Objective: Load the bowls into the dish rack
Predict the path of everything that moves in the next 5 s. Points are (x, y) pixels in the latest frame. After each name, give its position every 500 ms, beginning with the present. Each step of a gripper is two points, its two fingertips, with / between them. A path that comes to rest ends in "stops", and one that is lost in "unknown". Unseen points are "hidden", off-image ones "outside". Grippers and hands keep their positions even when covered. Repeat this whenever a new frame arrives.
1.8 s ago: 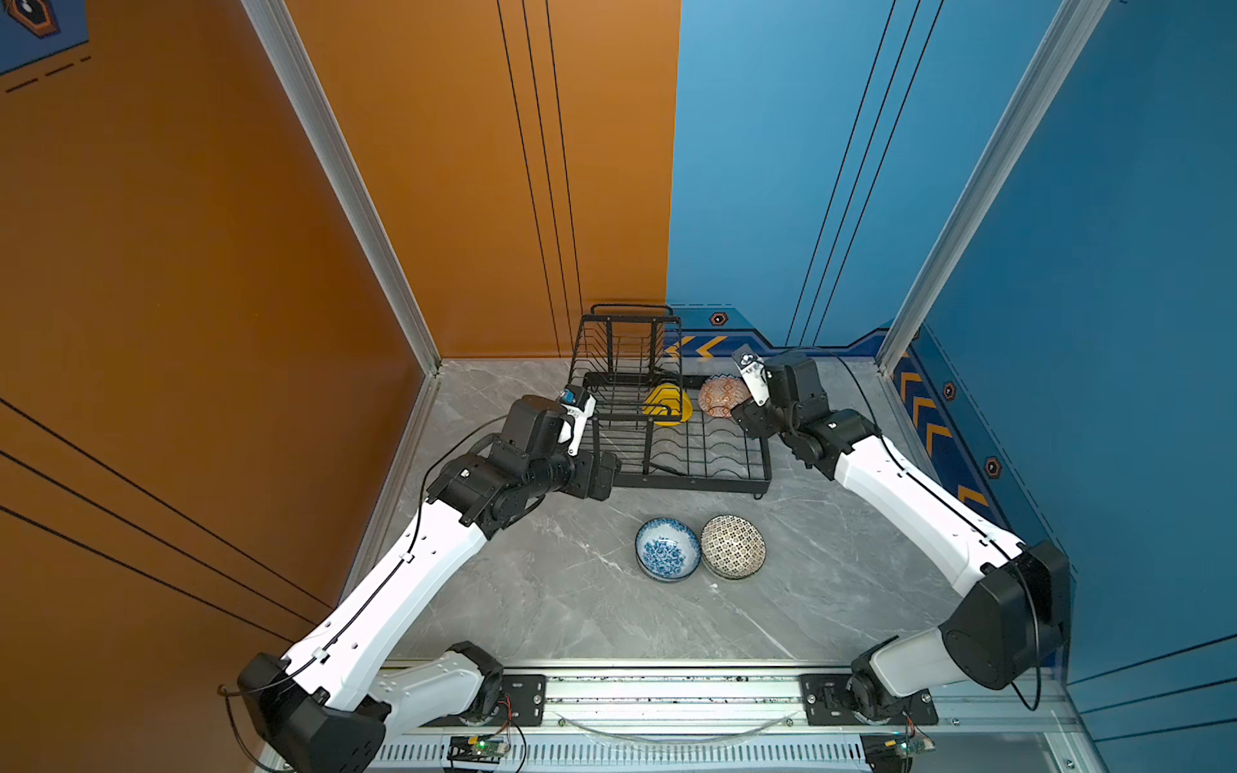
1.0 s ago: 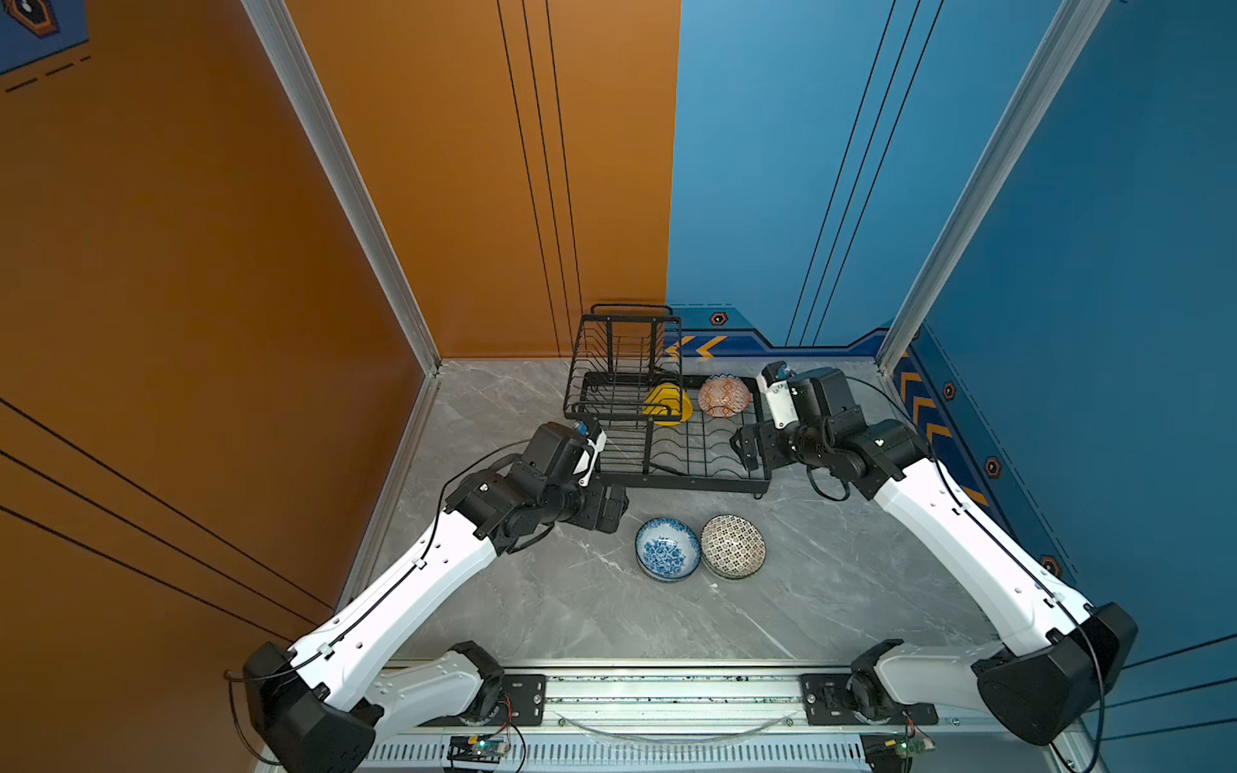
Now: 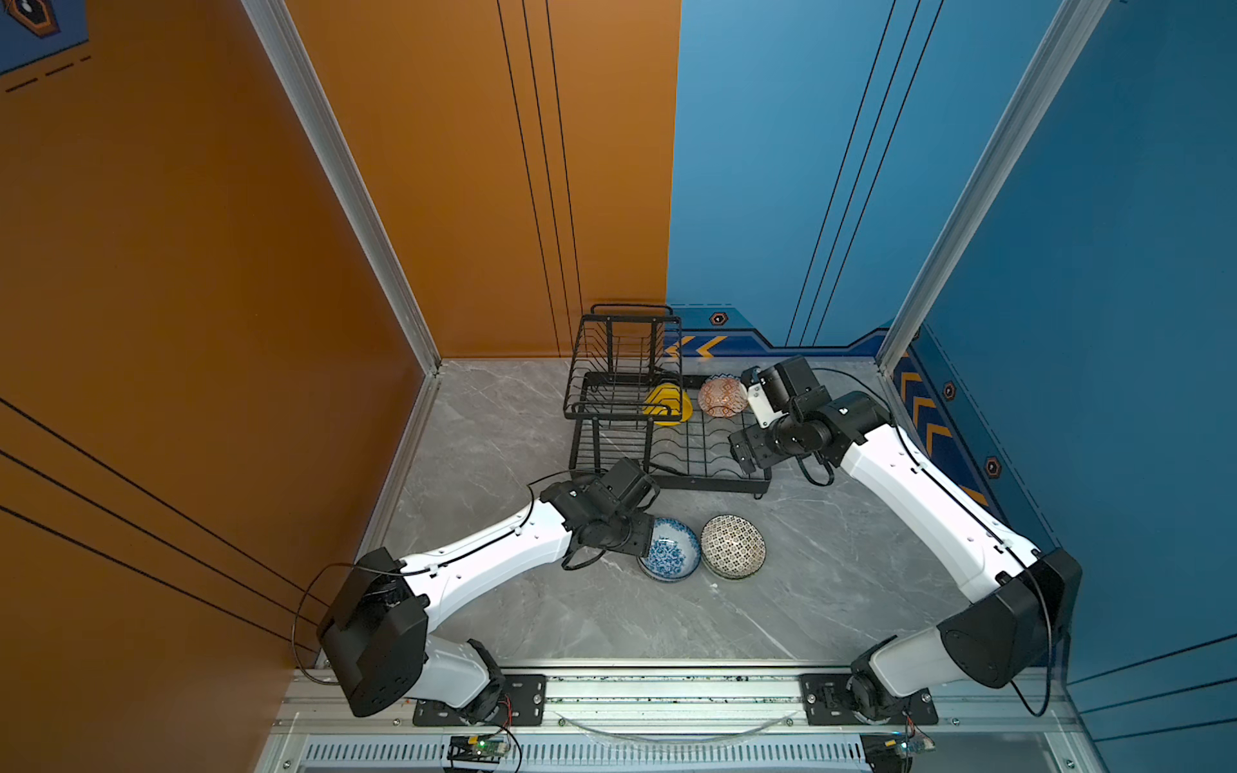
blue floral bowl: (667, 549) (669, 549) (670, 549) (670, 549) (671, 549) (673, 549) (675, 549) (672, 547) (676, 526) (684, 495) (692, 465)
robot's left gripper: (619, 533)/(650, 539) (645, 533)/(649, 534) (646, 533)/(648, 533) (646, 526)/(647, 527) (640, 526)/(652, 531) (640, 529)/(655, 535) (645, 535)/(650, 538) (645, 533)/(647, 534) (646, 514)/(649, 515) (659, 457)/(662, 458) (663, 441)/(666, 442)
robot's right gripper: (736, 453)/(784, 432) (738, 453)/(785, 430) (739, 455)/(786, 433) (739, 457)/(786, 434) (739, 457)/(786, 433) (740, 458)/(787, 434) (741, 459)/(787, 435) (743, 459)/(790, 435) (743, 452)/(793, 434) (730, 450)/(776, 440) (718, 449)/(749, 447)

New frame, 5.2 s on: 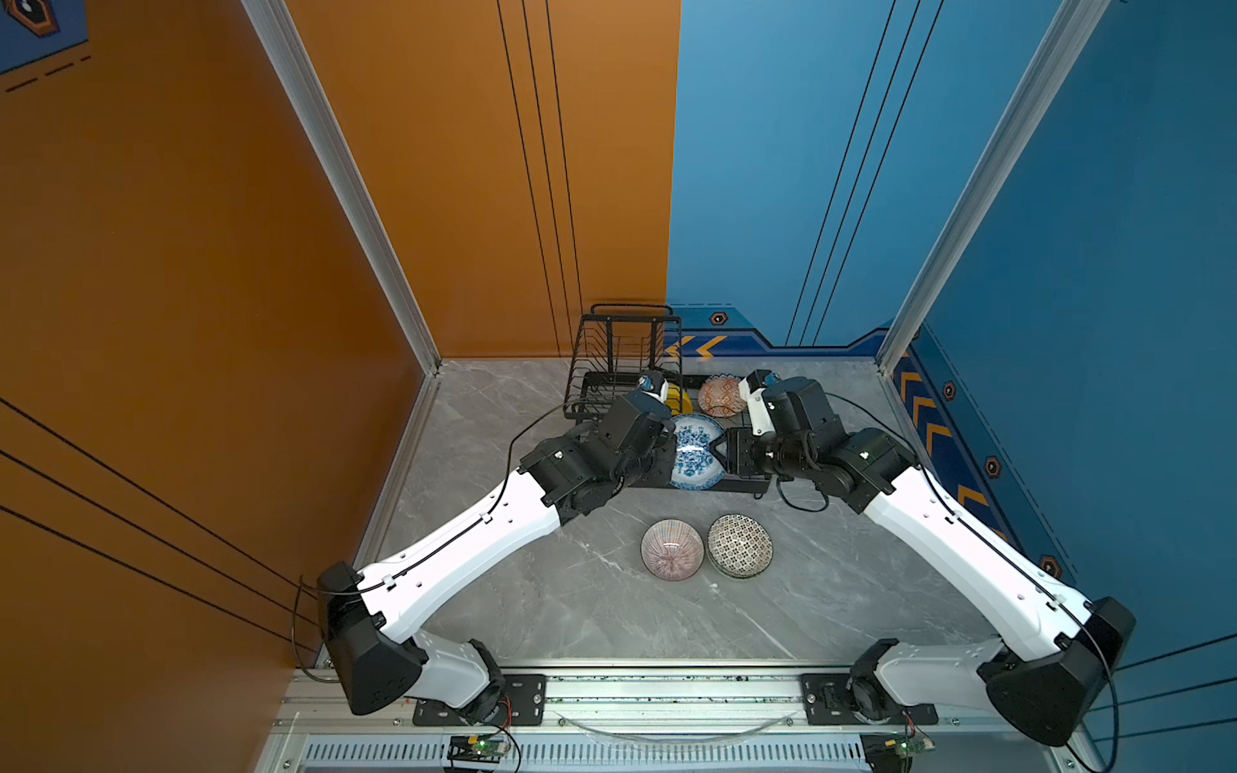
blue floral bowl: (696, 452) (699, 445) (722, 433) (723, 440) (718, 443) (709, 436) (692, 430) (675, 429) (666, 429) stops
robot's left gripper: (660, 439)/(663, 440) (663, 433)/(666, 434) (611, 427)/(663, 441) (612, 429)/(661, 448) (607, 428)/(656, 447) (606, 428)/(655, 448) (605, 430)/(653, 449) stops
robot's right gripper: (713, 447)/(738, 446) (716, 440)/(720, 440) (745, 425)/(748, 424) (747, 426)/(749, 423) (740, 410)/(742, 408) (734, 412)/(734, 410) (718, 395)/(719, 393) (702, 397)/(702, 395) (690, 396)/(690, 394) (684, 398)/(684, 396) (680, 396)/(680, 394)

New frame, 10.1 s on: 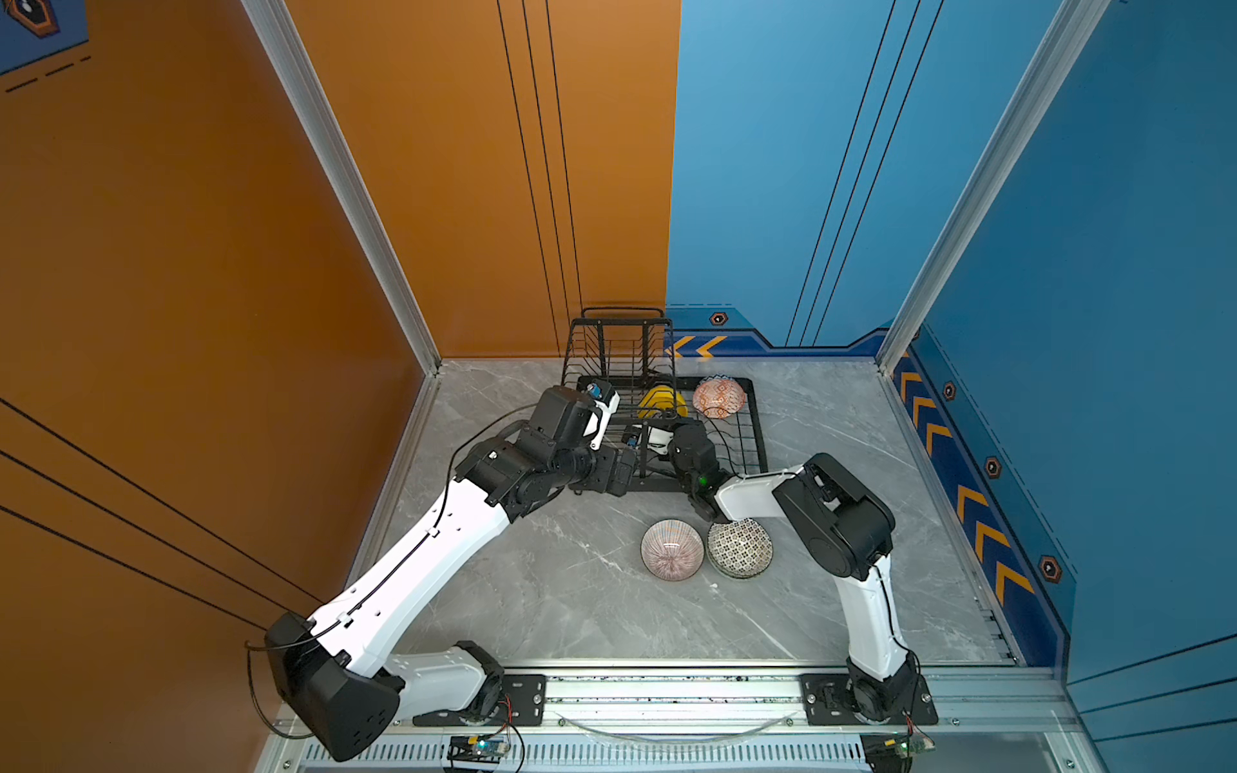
robot's left gripper: (588, 447)/(636, 464) (585, 445)/(634, 463) (584, 445)/(632, 462) (581, 443)/(630, 460) (579, 445)/(628, 460) (593, 477)/(642, 493) (610, 508)/(656, 523) (627, 532)/(661, 541) (638, 546)/(657, 550) (648, 546)/(651, 547) (638, 541)/(641, 542)
robot's right gripper: (670, 411)/(670, 409) (676, 417)/(681, 404) (682, 419)/(700, 381) (708, 437)/(724, 396) (742, 443)/(770, 401) (749, 430)/(798, 405) (735, 442)/(782, 423) stops

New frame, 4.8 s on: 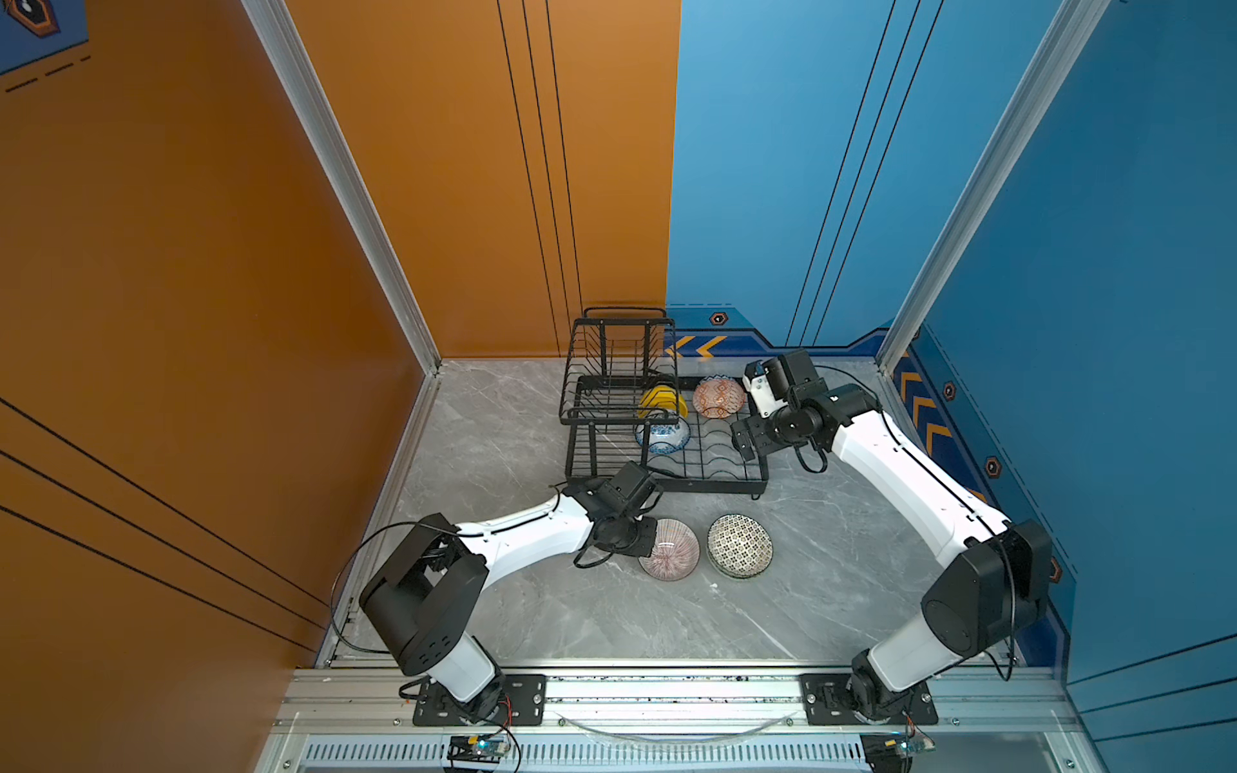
pink striped bowl: (667, 549) (659, 543) (677, 495) (691, 478) (698, 472) (705, 464) (723, 444) (734, 428) (719, 412) stops
robot's left gripper: (643, 544)/(645, 544) (633, 536)/(636, 537) (650, 487)/(653, 488) (669, 470)/(672, 471) (672, 461)/(675, 462) (676, 455)/(679, 456) (636, 442)/(685, 459) (617, 437)/(667, 453) stops
robot's right gripper: (737, 442)/(784, 425) (739, 442)/(786, 425) (740, 440)/(788, 425) (722, 454)/(767, 443) (715, 466)/(735, 463) (723, 461)/(726, 461) (748, 438)/(751, 438) (761, 411)/(764, 409) (742, 392)/(744, 390) (727, 393)/(728, 391) (729, 384)/(730, 382)

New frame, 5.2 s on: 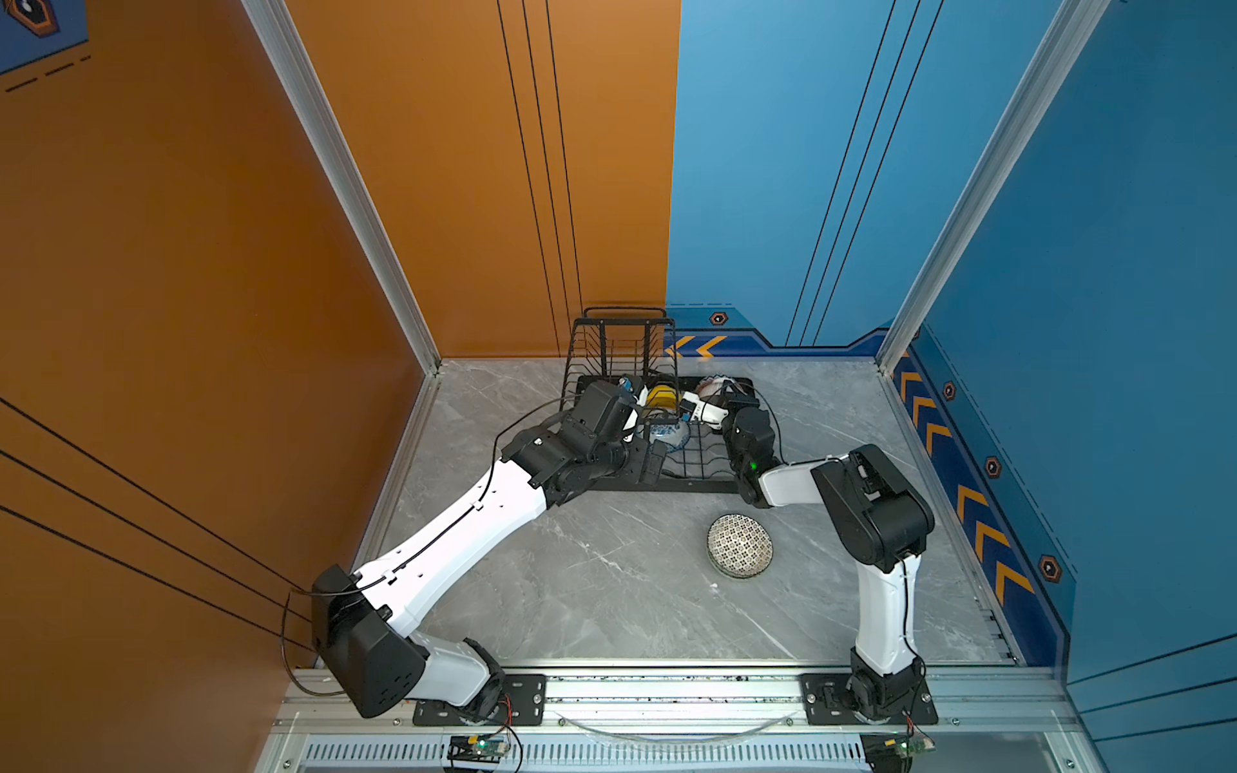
robot's left gripper: (615, 441)/(664, 456) (609, 440)/(658, 455) (607, 441)/(657, 456) (608, 441)/(657, 456) (609, 442)/(658, 457) (608, 443)/(657, 458) (606, 444)/(655, 459) (605, 445)/(654, 461) (614, 451)/(662, 470) (644, 485)/(689, 509) (665, 511)/(706, 537)
robot's right gripper: (727, 383)/(728, 381) (726, 389)/(726, 387) (725, 397)/(726, 395) (727, 404)/(728, 402) (727, 407)/(729, 403) (727, 405)/(732, 396) (727, 412)/(750, 378) (739, 406)/(780, 373) (739, 426)/(790, 403) (737, 437)/(786, 421) (736, 439)/(785, 424)

